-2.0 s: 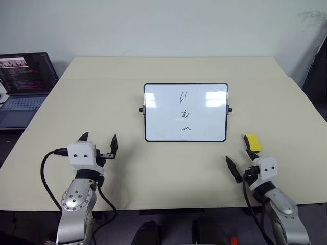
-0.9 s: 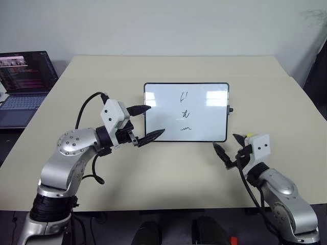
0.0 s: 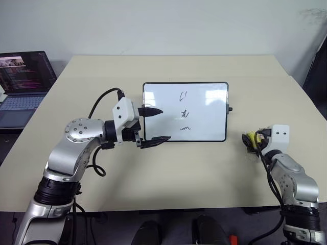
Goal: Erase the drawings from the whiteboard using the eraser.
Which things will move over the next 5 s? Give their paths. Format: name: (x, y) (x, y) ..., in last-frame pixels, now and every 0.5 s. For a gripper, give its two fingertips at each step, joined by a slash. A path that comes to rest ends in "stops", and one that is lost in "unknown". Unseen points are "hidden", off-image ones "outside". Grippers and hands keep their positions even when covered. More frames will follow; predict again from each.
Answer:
yellow and black eraser: (252, 143) (252, 143) (252, 143) (254, 142) (238, 128) (204, 107) (188, 100) (178, 98) (188, 89) (176, 104) (187, 101)
left gripper: (163, 112)/(171, 137) (160, 113)/(169, 138) (161, 114)/(170, 139) (161, 113)/(170, 137) (150, 103)/(164, 124) (135, 92)/(154, 107) (132, 94)/(151, 107) (131, 94)/(150, 108) (132, 94)/(152, 108) (134, 95)/(153, 108) (139, 116)/(153, 133)
right gripper: (243, 135)/(262, 133) (245, 128)/(267, 132) (243, 131)/(264, 134) (245, 134)/(262, 135) (229, 123)/(242, 121) (195, 105)/(207, 98) (180, 99)/(192, 93) (172, 99)/(182, 91) (181, 89)/(192, 83) (169, 105)/(180, 97) (179, 100)/(189, 92)

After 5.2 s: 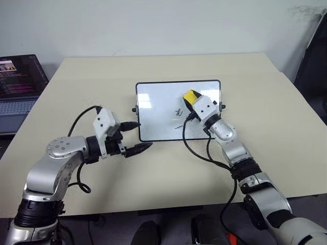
yellow and black eraser: (192, 100) (182, 110) (178, 117) (184, 110) (179, 113) (180, 120) (188, 120) (181, 120) (177, 123) (178, 112) (167, 124)
left gripper: (141, 124)/(153, 143) (143, 124)/(154, 144) (141, 119)/(153, 138) (135, 116)/(149, 134) (133, 118)/(147, 134) (133, 121)/(146, 138) (133, 126)/(146, 144) (134, 128)/(146, 146) (135, 130)/(147, 147) (133, 130)/(145, 148) (132, 130)/(144, 147)
right gripper: (183, 99)/(192, 90) (174, 109)/(181, 100) (170, 117)/(176, 107) (176, 110)/(182, 100) (171, 113)/(177, 103) (172, 120)/(178, 110) (180, 121)/(186, 110) (173, 121)/(178, 111) (169, 123)/(174, 113) (170, 112)/(175, 102) (159, 126)/(162, 116)

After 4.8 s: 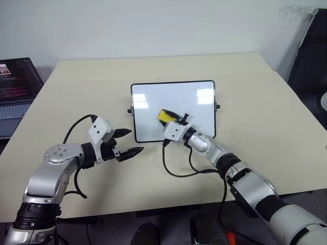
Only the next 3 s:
yellow and black eraser: (167, 118) (167, 133) (191, 129) (218, 124) (245, 127) (248, 131) (251, 135)
left gripper: (132, 131)/(144, 148) (133, 129)/(145, 146) (147, 125)/(158, 145) (165, 122)/(173, 143) (183, 123)/(189, 147) (197, 127)/(201, 150) (208, 129)/(211, 154)
right gripper: (159, 120)/(163, 109) (159, 136)/(161, 125) (183, 129)/(189, 121) (210, 122)/(221, 115) (236, 123)/(249, 119) (240, 127)/(253, 124) (241, 129)/(260, 125)

